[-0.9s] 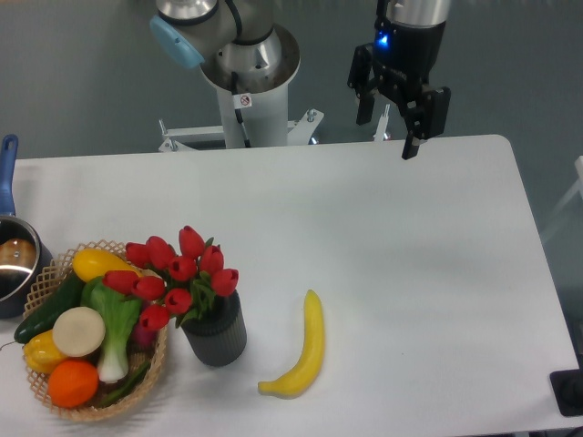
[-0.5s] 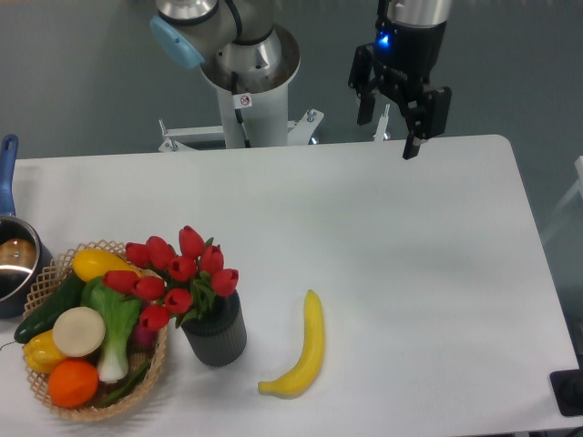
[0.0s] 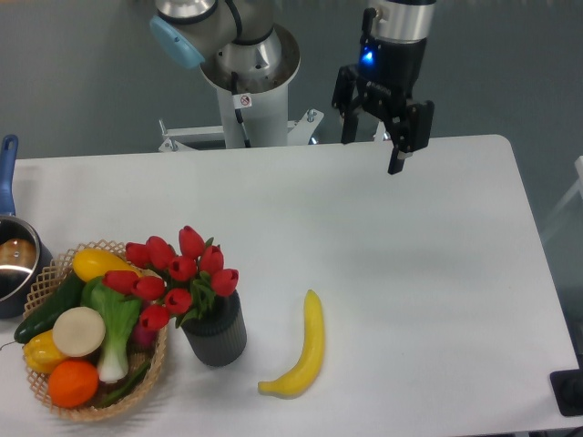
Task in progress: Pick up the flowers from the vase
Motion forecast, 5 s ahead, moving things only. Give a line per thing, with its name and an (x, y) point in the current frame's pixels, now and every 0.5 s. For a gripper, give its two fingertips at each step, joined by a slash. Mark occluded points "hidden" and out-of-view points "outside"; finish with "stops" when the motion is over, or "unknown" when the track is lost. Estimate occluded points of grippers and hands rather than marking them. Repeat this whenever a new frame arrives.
gripper: (391, 170)/(347, 144) (362, 191)/(310, 167) (314, 211)/(267, 183) (284, 226)/(241, 194) (270, 243)/(228, 208) (257, 289)/(219, 248) (243, 302)/(207, 259) (222, 308)/(189, 263) (211, 309)/(178, 262) (205, 309)/(176, 268) (200, 305)/(180, 277)

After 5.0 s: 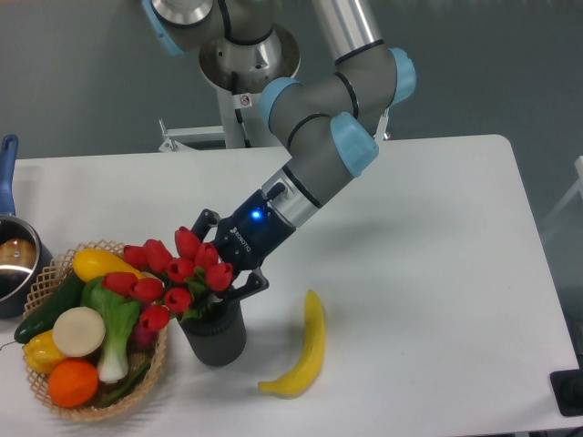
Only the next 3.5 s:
red tulip bouquet: (173, 282) (174, 282) (180, 270) (180, 247) (174, 222) (164, 200) (150, 180) (227, 183)
gripper: (200, 305)/(180, 277) (198, 302)/(183, 280) (200, 292)/(184, 270) (211, 270)/(193, 247) (198, 248)/(179, 223) (182, 228)/(162, 201) (170, 208)/(150, 179) (232, 210)/(207, 182)

